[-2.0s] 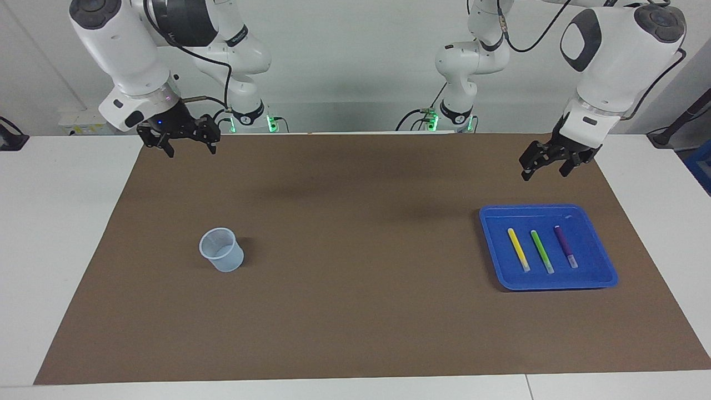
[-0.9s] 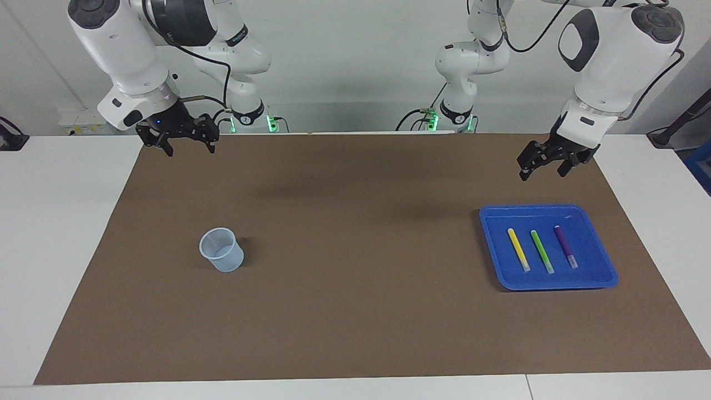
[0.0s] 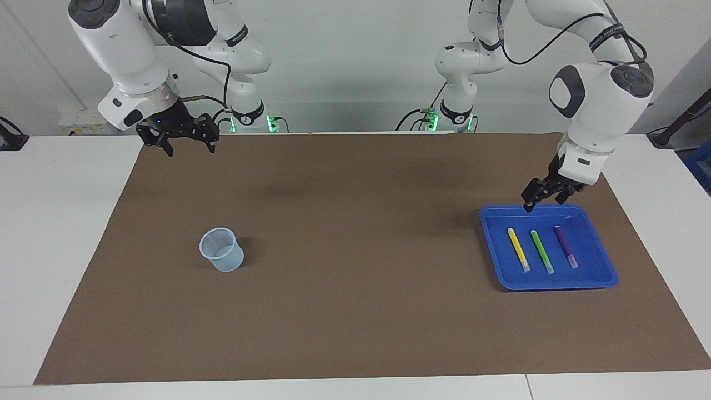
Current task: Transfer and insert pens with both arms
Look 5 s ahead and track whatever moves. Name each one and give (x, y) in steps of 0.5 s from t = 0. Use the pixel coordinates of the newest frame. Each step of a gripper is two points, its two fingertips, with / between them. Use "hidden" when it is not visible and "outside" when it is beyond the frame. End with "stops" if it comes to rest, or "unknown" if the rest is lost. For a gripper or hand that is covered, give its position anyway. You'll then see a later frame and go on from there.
yellow pen: (519, 250) (519, 250) (519, 250) (519, 250) (519, 250) (518, 250) (527, 245) (519, 243) (484, 236) (434, 226) (397, 217)
robot's left gripper: (529, 208)/(559, 201) (525, 246)/(553, 239) (519, 258)/(547, 252) (506, 255)/(535, 251) (507, 255)/(529, 253) (516, 255)/(521, 254) (529, 248)/(534, 247) (522, 249)/(525, 246) (489, 243)/(491, 239) (436, 233)/(437, 228) (380, 217)/(380, 213)
robot's right gripper: (173, 153)/(211, 150) (173, 153)/(211, 150) (173, 153)/(211, 150) (173, 153)/(211, 150) (173, 153)/(211, 150) (173, 153)/(211, 150) (173, 152)/(212, 150) (175, 152)/(213, 149) (171, 151)/(209, 149) (169, 150)/(207, 148) (193, 157)/(228, 150)

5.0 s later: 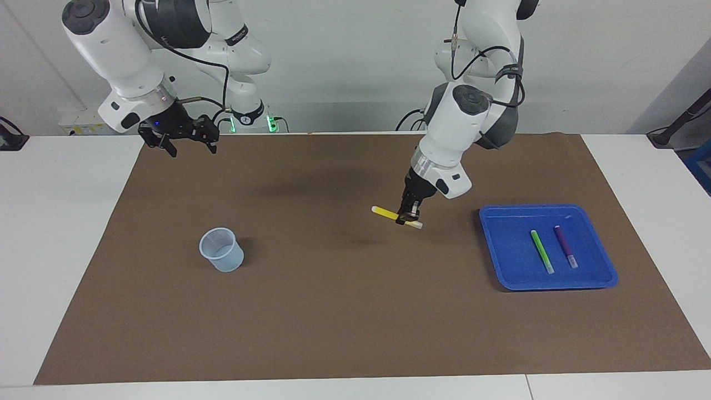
yellow pen: (397, 217) (351, 204) (323, 195) (306, 189) (304, 190) (304, 191) (300, 189) (298, 189) (294, 191) (267, 190) (221, 198)
robot's left gripper: (380, 217)/(380, 213) (355, 211)/(354, 207) (326, 204)/(325, 199) (306, 194)/(305, 190) (307, 197)/(306, 193) (306, 197)/(304, 193) (303, 195)/(301, 191) (303, 196)/(301, 190) (311, 200)/(302, 179) (343, 221)/(335, 202) (386, 237)/(385, 216)
robot's right gripper: (194, 157)/(228, 150) (224, 173)/(252, 160) (265, 190)/(294, 175) (277, 190)/(301, 177) (284, 189)/(298, 181) (288, 188)/(298, 183) (291, 187)/(297, 184) (291, 187)/(297, 183) (287, 188)/(293, 185) (260, 187)/(267, 184) (210, 194)/(218, 193)

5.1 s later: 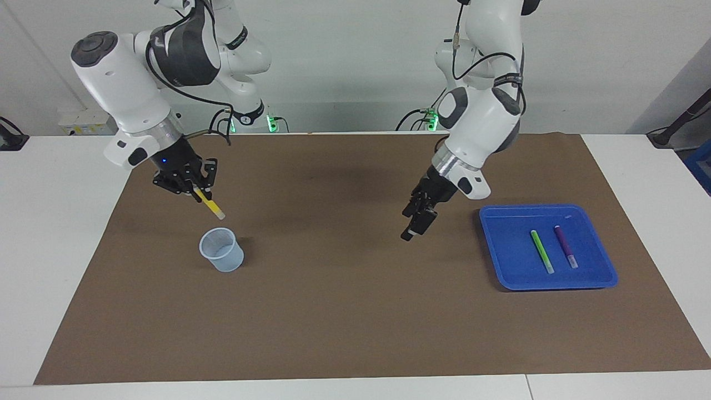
yellow pen: (208, 201) (207, 230) (213, 250) (218, 257) stops
robot's left gripper: (406, 239)/(406, 217) (459, 239)/(463, 218) (489, 230)/(499, 211) (492, 230)/(502, 211) (502, 231)/(515, 212) (533, 226)/(558, 217) (546, 233)/(577, 230) (540, 252)/(571, 250) (536, 251)/(565, 249) (532, 253)/(560, 251) (530, 253)/(554, 252)
robot's right gripper: (201, 199)/(209, 198) (198, 229)/(205, 227) (202, 247)/(209, 246) (196, 253)/(219, 248) (179, 226)/(212, 220) (163, 173)/(202, 166) stops

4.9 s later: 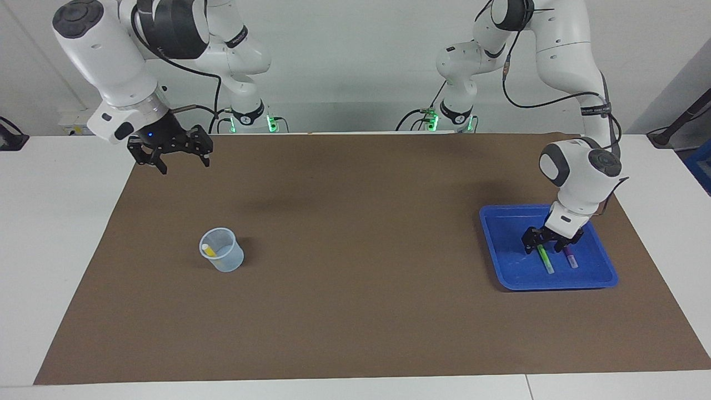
green pen: (542, 251) (542, 251) (540, 252) (550, 247) (539, 240) (498, 231) (439, 222) (380, 211) (338, 196) (315, 187) (308, 184)
robot's left gripper: (529, 253)/(555, 251) (533, 254)/(550, 253) (538, 255)/(543, 254) (546, 250)/(551, 249) (541, 245)/(545, 244) (501, 235)/(503, 232) (439, 227)/(440, 223) (377, 216)/(376, 211) (341, 203)/(340, 199) (311, 190)/(309, 186) (309, 190)/(308, 186)
robot's right gripper: (167, 171)/(206, 164) (167, 171)/(206, 164) (167, 171)/(206, 164) (167, 171)/(206, 164) (167, 170)/(206, 164) (168, 170)/(207, 163) (204, 169)/(237, 157) (247, 176)/(276, 162) (277, 180)/(304, 165) (285, 181)/(311, 166) (287, 184)/(307, 172)

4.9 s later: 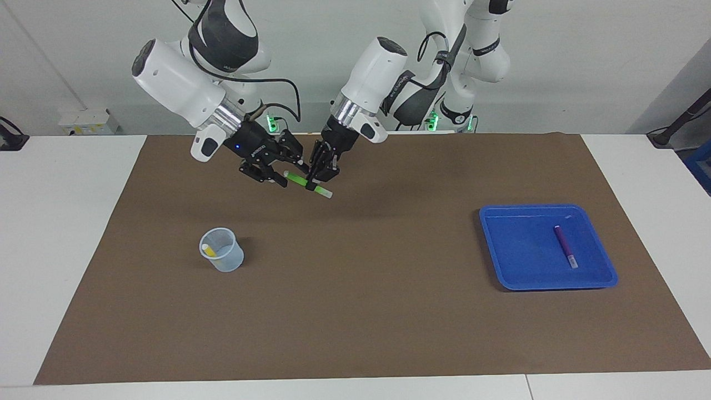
green pen: (308, 184) (308, 184) (307, 187) (306, 187) (294, 190) (249, 205) (219, 226) (213, 244) (217, 251) stops
robot's left gripper: (309, 189)/(307, 186) (308, 191)/(307, 187) (308, 192)/(306, 188) (307, 192)/(305, 187) (315, 197)/(308, 183) (355, 214)/(354, 200) (392, 225)/(394, 206) (453, 232)/(461, 215) (508, 234)/(521, 220) (534, 231)/(558, 223) (547, 250)/(579, 244)
robot's right gripper: (287, 184)/(307, 171) (290, 183)/(305, 174) (292, 182)/(298, 178) (291, 182)/(297, 178) (280, 184)/(286, 180) (230, 196)/(237, 194) (198, 217)/(206, 216) (199, 232)/(206, 230) (201, 242)/(214, 239) (179, 223)/(216, 216) (167, 179)/(207, 173)

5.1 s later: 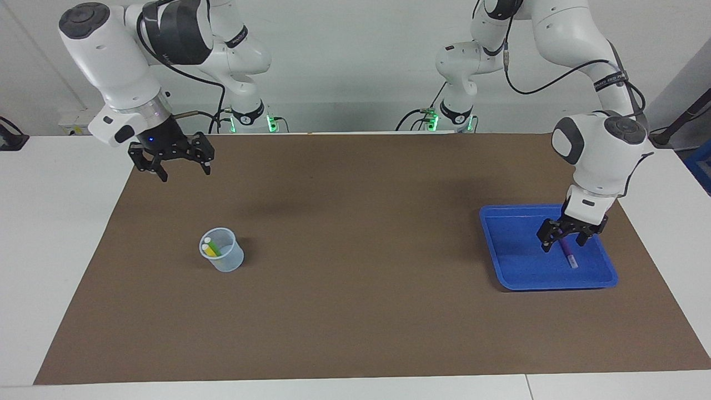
purple pen: (565, 247) (565, 247) (565, 247) (565, 247) (564, 247) (562, 249) (548, 247) (515, 235) (461, 223) (389, 210) (352, 202)
robot's left gripper: (550, 251)/(582, 246) (560, 255)/(591, 251) (557, 253)/(583, 250) (558, 252)/(579, 250) (562, 253)/(569, 253) (565, 253)/(570, 252) (555, 259)/(558, 257) (517, 243)/(519, 240) (453, 228)/(455, 224) (386, 216)/(386, 211) (351, 208)/(350, 204)
robot's right gripper: (167, 176)/(207, 170) (169, 173)/(208, 167) (170, 173)/(209, 167) (171, 173)/(210, 167) (171, 173)/(210, 167) (172, 172)/(211, 166) (174, 172)/(213, 166) (182, 171)/(221, 165) (216, 176)/(249, 163) (253, 192)/(282, 178) (282, 197)/(308, 186)

